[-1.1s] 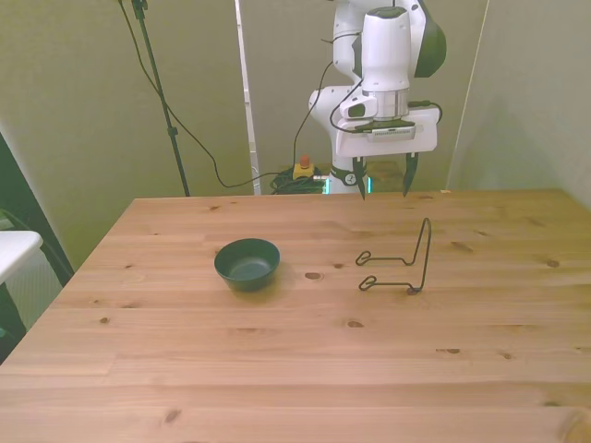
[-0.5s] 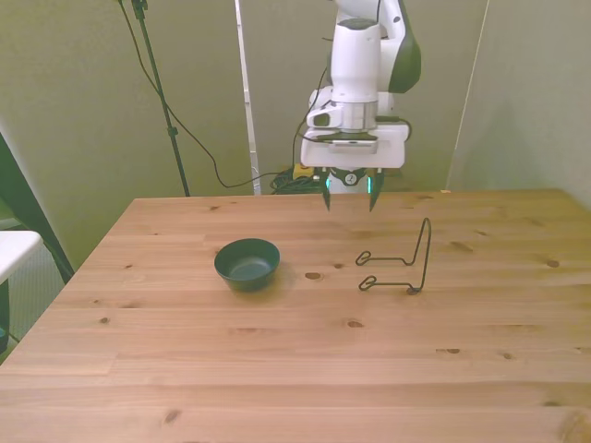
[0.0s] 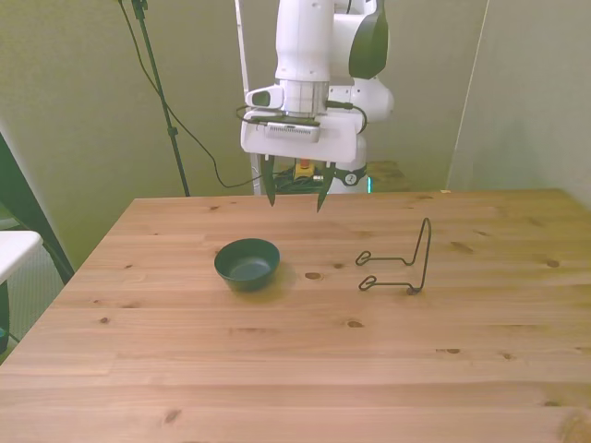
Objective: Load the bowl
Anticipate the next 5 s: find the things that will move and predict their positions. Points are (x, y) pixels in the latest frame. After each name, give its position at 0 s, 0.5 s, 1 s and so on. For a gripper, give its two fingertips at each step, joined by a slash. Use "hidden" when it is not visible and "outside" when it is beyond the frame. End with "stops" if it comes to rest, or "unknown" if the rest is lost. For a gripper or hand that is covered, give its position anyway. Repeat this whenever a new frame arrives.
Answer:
dark green bowl: (248, 264) (248, 264) (248, 264) (248, 264) (248, 264) (248, 264) (253, 265) (263, 262) (301, 235) (332, 224) (359, 220)
gripper: (276, 202)/(317, 207) (265, 239)/(306, 247) (249, 245)/(289, 258) (255, 261)/(294, 274) (264, 268)/(302, 277) (270, 269)/(303, 277) (280, 270)/(296, 274) (291, 266)/(296, 267) (328, 234)/(328, 234) (365, 202)/(365, 202) (384, 192)/(384, 192)

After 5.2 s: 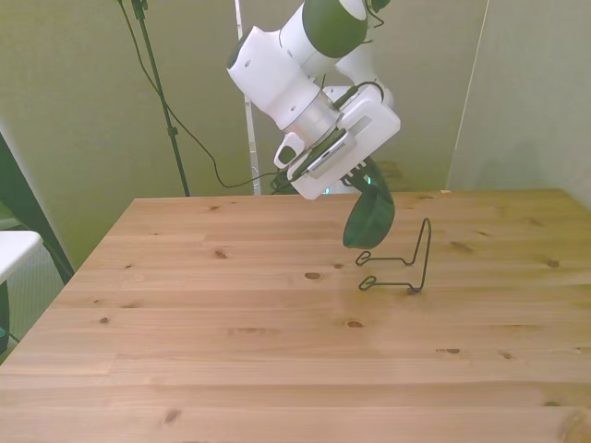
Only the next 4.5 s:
dark green bowl: (369, 218) (384, 226) (393, 228) (393, 234) (393, 241) (392, 245) (392, 247) (393, 247) (398, 247) (403, 247)
gripper: (388, 199)/(388, 199) (400, 206)/(400, 206) (412, 208)/(412, 208) (417, 218)/(417, 218) (413, 223)/(413, 223) (412, 232)/(412, 232) (415, 233)/(415, 233) (409, 236)/(417, 232) (399, 242)/(425, 226) (368, 209)/(411, 190)

